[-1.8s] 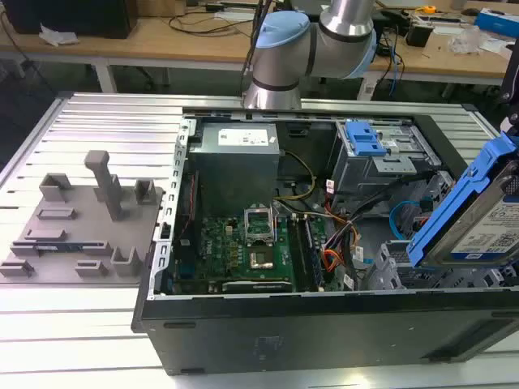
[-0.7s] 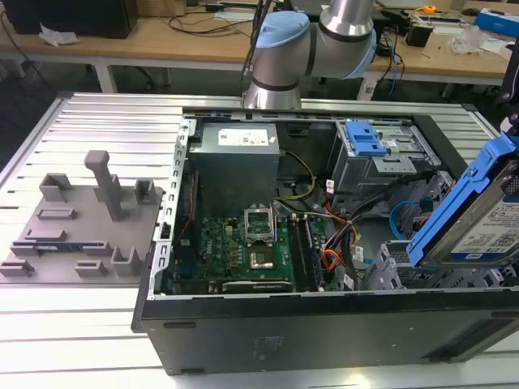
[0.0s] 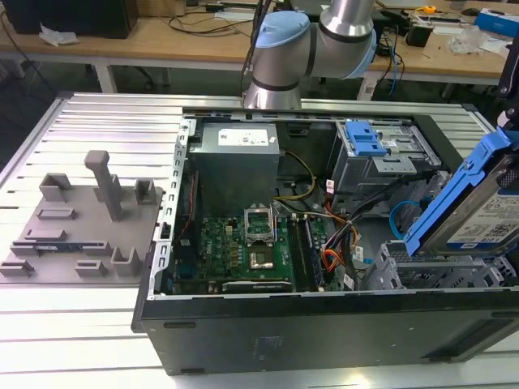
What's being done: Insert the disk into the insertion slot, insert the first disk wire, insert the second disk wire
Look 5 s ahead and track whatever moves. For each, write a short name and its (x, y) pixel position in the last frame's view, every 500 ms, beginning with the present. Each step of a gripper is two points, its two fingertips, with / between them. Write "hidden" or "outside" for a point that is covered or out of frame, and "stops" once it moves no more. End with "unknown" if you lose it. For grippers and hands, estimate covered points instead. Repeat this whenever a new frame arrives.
hard disk in blue caddy: (492, 197) (492, 197) (490, 196) (489, 197) (489, 197) (489, 196) (487, 193) (485, 190) (483, 188) (481, 185) (479, 184)
gripper: (496, 162)/(515, 186) (495, 160)/(514, 184) (493, 160)/(511, 184) (488, 161)/(507, 185) (488, 161)/(506, 185) (488, 161)/(506, 185) (486, 158)/(504, 182) (484, 156)/(501, 179) (482, 154)/(499, 176) (478, 151)/(495, 173) (475, 149)/(492, 171)

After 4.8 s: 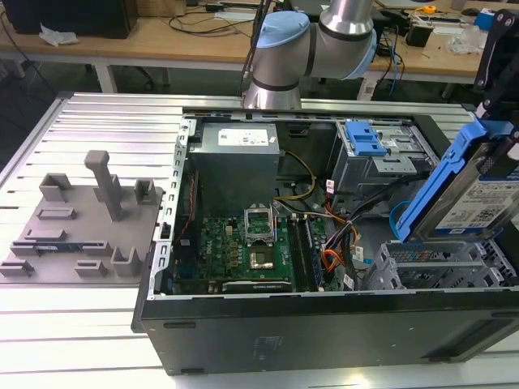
hard disk in blue caddy: (479, 184) (478, 183) (477, 183) (477, 183) (475, 185) (474, 188) (472, 191) (471, 192) stops
gripper: (476, 149)/(493, 171) (474, 149)/(490, 171) (473, 149)/(490, 171) (473, 150)/(490, 171) (472, 153)/(489, 174) (471, 155)/(487, 177) (469, 158)/(485, 179) (466, 160)/(482, 182) stops

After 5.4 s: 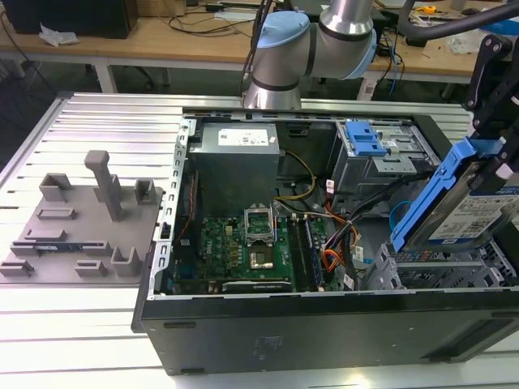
hard disk in blue caddy: (472, 196) (472, 198) (472, 200) (470, 203) (468, 207) (465, 210) (468, 207) (472, 204) (478, 200) stops
gripper: (467, 165)/(482, 187) (468, 167)/(483, 189) (467, 169)/(483, 191) (466, 172)/(481, 194) (463, 176)/(478, 198) (460, 180)/(474, 202) (460, 180)/(474, 202) (469, 170)/(485, 192) stops

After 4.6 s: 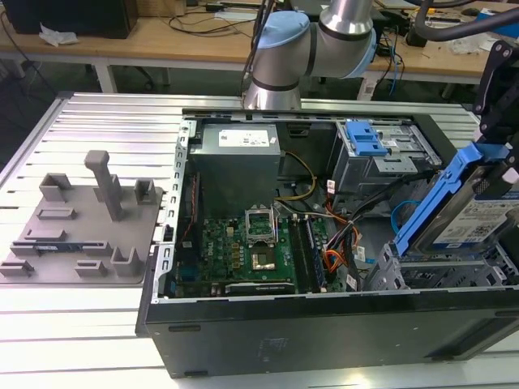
hard disk in blue caddy: (477, 200) (475, 201) (473, 203) (470, 206) (467, 209) (464, 214) (456, 227) (438, 253) (422, 276) stops
gripper: (472, 170)/(488, 192) (471, 171)/(486, 193) (468, 172)/(483, 193) (466, 171)/(481, 193) (463, 175)/(477, 197) (457, 183)/(471, 204) (449, 194)/(462, 215) (442, 199)/(458, 228) (440, 193)/(463, 234) stops

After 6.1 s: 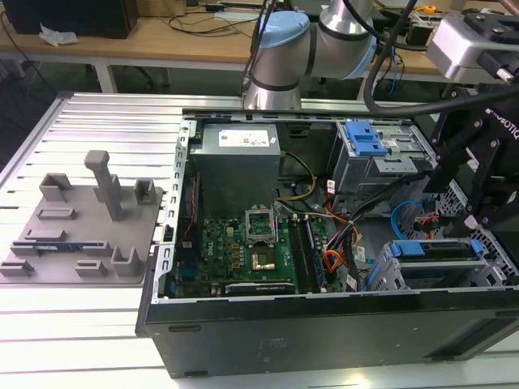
gripper: (432, 193)/(455, 233) (442, 193)/(464, 233) (450, 193)/(473, 233) (456, 193)/(479, 233) (461, 193)/(484, 233) (466, 193)/(489, 233) (469, 196)/(494, 235) (466, 189)/(490, 224) (462, 190)/(479, 214) (463, 194)/(478, 213) (461, 194)/(476, 211)

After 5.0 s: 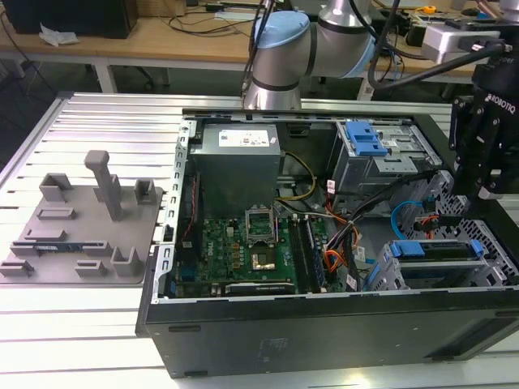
gripper: (461, 194)/(476, 211) (463, 195)/(478, 213) (460, 199)/(474, 216) (454, 200)/(467, 216) (451, 203)/(464, 220) (448, 207)/(461, 224) (446, 207)/(458, 223) (443, 207)/(452, 218) (442, 205)/(451, 216) (442, 206)/(451, 216) (445, 210)/(448, 213)

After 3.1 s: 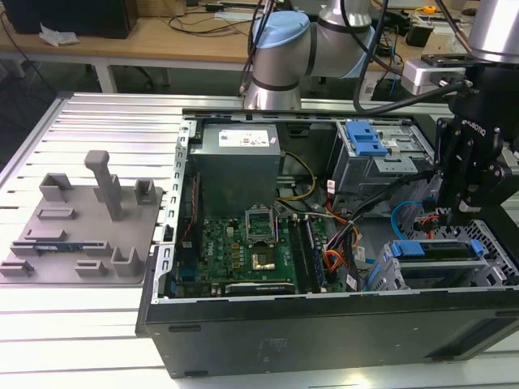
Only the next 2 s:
gripper: (445, 206)/(458, 223) (443, 207)/(452, 218) (442, 205)/(451, 216) (443, 207)/(450, 215) (445, 210)/(448, 213)

